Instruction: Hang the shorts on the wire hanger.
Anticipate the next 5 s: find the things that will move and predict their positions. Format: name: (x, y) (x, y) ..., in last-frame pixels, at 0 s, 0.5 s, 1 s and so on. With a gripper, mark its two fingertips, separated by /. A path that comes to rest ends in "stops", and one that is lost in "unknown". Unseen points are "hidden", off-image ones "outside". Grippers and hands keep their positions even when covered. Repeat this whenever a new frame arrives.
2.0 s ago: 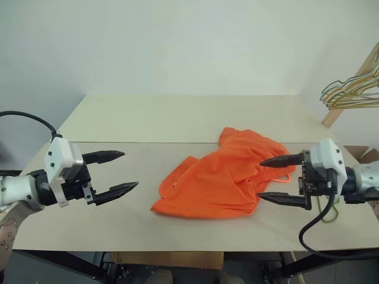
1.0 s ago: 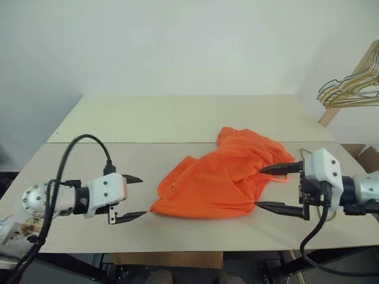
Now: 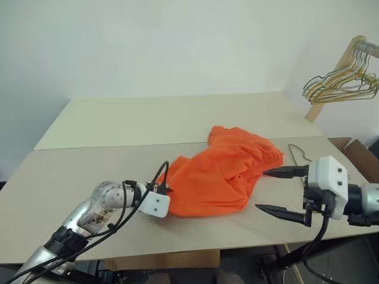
orange shorts: (218, 174) (223, 166) (221, 157) (220, 157) (214, 158) (207, 175) (188, 127) (185, 142) (181, 157) (174, 177) (182, 191)
olive green wire hanger: (311, 176) (308, 173) (304, 170) (305, 171) (304, 170) (304, 171) (304, 170) (297, 167) (289, 163) (293, 164) (294, 165)
left gripper: (173, 191)/(165, 209) (177, 170)/(176, 173) (176, 135)/(176, 138) (172, 134)/(171, 138) (151, 146)/(150, 150) (139, 196)/(138, 201) (144, 95)/(143, 99) (140, 138)/(139, 141) (135, 181)/(135, 184) (130, 233)/(130, 235) (148, 233)/(141, 255)
right gripper: (262, 173)/(255, 205) (254, 186)/(245, 213) (249, 173)/(239, 196) (231, 179)/(229, 193) (240, 186)/(239, 191) (253, 199)/(254, 205) (239, 96)/(237, 100) (237, 123)/(237, 127) (235, 149)/(237, 154) (232, 179)/(234, 184) (245, 188)/(249, 203)

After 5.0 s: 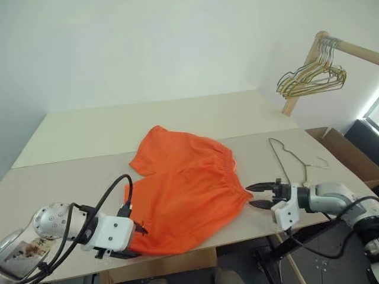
olive green wire hanger: (294, 165) (297, 167) (302, 169) (304, 168) (314, 167) (296, 137) (271, 136) (246, 135) (226, 133) (225, 133) (224, 130)
left gripper: (148, 233)/(141, 255) (136, 160)/(139, 180) (188, 138)/(192, 157) (192, 146)/(197, 164) (192, 147)/(196, 166) (187, 141)/(191, 159) (191, 143)/(194, 161) (194, 146)/(197, 163) (198, 144)/(201, 161) (186, 133)/(194, 156) (190, 148)/(195, 164)
right gripper: (245, 188)/(249, 203) (289, 176)/(281, 194) (299, 183)/(300, 187) (304, 191)/(304, 194) (310, 186)/(310, 189) (307, 176)/(309, 179) (294, 158)/(294, 161) (280, 140)/(280, 143) (269, 125)/(268, 128) (268, 125)/(267, 128) (267, 122)/(266, 125)

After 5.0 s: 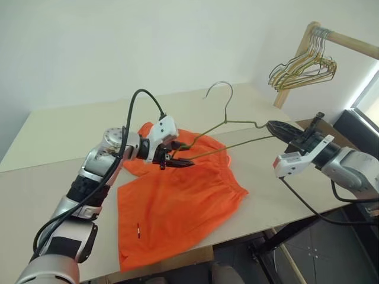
orange shorts: (175, 195) (176, 195) (177, 195) (180, 194) (187, 191) (190, 190) (191, 190) (192, 191) (188, 193) stops
olive green wire hanger: (224, 130) (221, 134) (217, 139) (216, 144) (215, 146) (218, 148) (228, 150) (294, 183) (288, 193) (282, 192) (276, 188)
left gripper: (190, 148)/(195, 164) (186, 153)/(188, 162) (181, 155)/(182, 161) (178, 157)/(178, 160) (177, 158)/(177, 162) (179, 156)/(179, 164) (182, 149)/(181, 169) (181, 143)/(184, 173) (186, 141)/(190, 173) (184, 145)/(188, 176) (183, 147)/(186, 178)
right gripper: (267, 122)/(266, 125) (267, 122)/(263, 133) (267, 122)/(259, 143) (262, 122)/(253, 151) (251, 143)/(248, 161) (249, 161)/(248, 168) (256, 176)/(255, 180) (295, 222)/(295, 224) (288, 231)/(289, 233) (281, 229)/(282, 231) (275, 225)/(276, 227)

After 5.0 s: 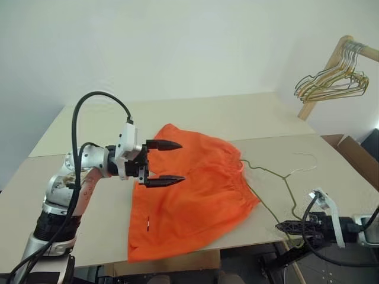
orange shorts: (187, 193) (187, 193) (186, 192) (183, 192) (179, 191) (175, 192) (176, 190) (175, 189) (171, 186) (163, 193) (162, 196)
olive green wire hanger: (276, 188) (267, 183) (258, 177) (249, 172) (246, 173) (239, 175) (241, 165) (236, 157) (214, 142) (192, 146) (189, 146)
left gripper: (183, 147)/(186, 178) (180, 146)/(184, 177) (179, 146)/(182, 179) (177, 147)/(181, 180) (174, 147)/(178, 180) (175, 149)/(179, 182) (178, 139)/(182, 172) (182, 129)/(185, 162) (181, 97)/(183, 131) (179, 126)/(168, 153) (170, 140)/(163, 156)
right gripper: (275, 225)/(276, 227) (267, 217)/(268, 219) (260, 210)/(261, 212) (250, 205)/(250, 207) (248, 206)/(249, 208) (245, 211)/(246, 214) (247, 201)/(248, 203) (244, 192)/(244, 194) (234, 173)/(235, 176) (222, 171)/(222, 173) (221, 168)/(221, 171)

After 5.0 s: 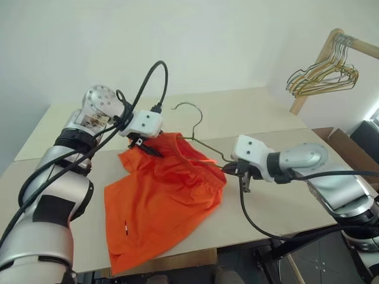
orange shorts: (162, 196) (162, 197) (159, 199) (157, 199) (157, 200) (158, 201) (168, 204) (173, 203) (175, 204) stops
olive green wire hanger: (189, 146) (186, 149) (183, 147) (182, 140) (182, 139) (179, 140) (170, 155) (173, 153) (170, 162) (172, 162) (171, 170)
left gripper: (170, 140)/(163, 156) (165, 149)/(163, 151) (165, 153)/(163, 156) (166, 154)/(165, 157) (165, 152)/(163, 155) (161, 153)/(159, 156) (152, 161)/(150, 164) (155, 159)/(153, 162) (151, 167)/(149, 170) (153, 163)/(152, 166) (147, 174)/(145, 177)
right gripper: (221, 168)/(221, 171) (221, 164)/(220, 167) (248, 158)/(236, 177) (247, 189)/(232, 203) (219, 188)/(207, 195) (214, 188)/(211, 191) (227, 183)/(226, 186) (233, 183)/(232, 186) (233, 183)/(232, 186) (236, 183)/(235, 186) (236, 184)/(236, 186)

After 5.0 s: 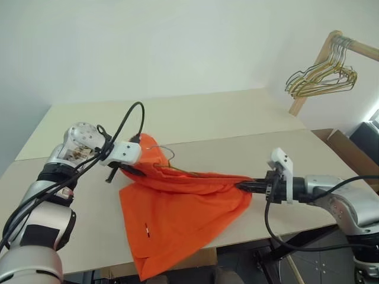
orange shorts: (177, 206) (182, 203) (185, 203) (184, 204) (180, 205) (178, 206) (178, 204) stops
olive green wire hanger: (171, 170) (178, 168) (184, 165) (184, 165) (181, 166) (179, 166) (180, 164) (183, 162) (186, 161) (188, 160) (189, 163)
left gripper: (147, 174)/(145, 177) (156, 171)/(154, 173) (162, 167)/(160, 169) (164, 167)/(163, 170) (162, 167)/(160, 170) (159, 166)/(157, 170) (153, 150)/(148, 171) (142, 155)/(138, 170) (134, 161)/(132, 165) (127, 158)/(126, 161) (127, 164)/(126, 167)
right gripper: (236, 184)/(236, 186) (236, 172)/(230, 183) (250, 162)/(240, 179) (211, 143)/(200, 164) (188, 154)/(181, 168) (179, 165)/(178, 169) (180, 165)/(179, 168) (183, 162)/(182, 165) (185, 161)/(184, 164) (188, 160)/(187, 163) (188, 163)/(187, 166)

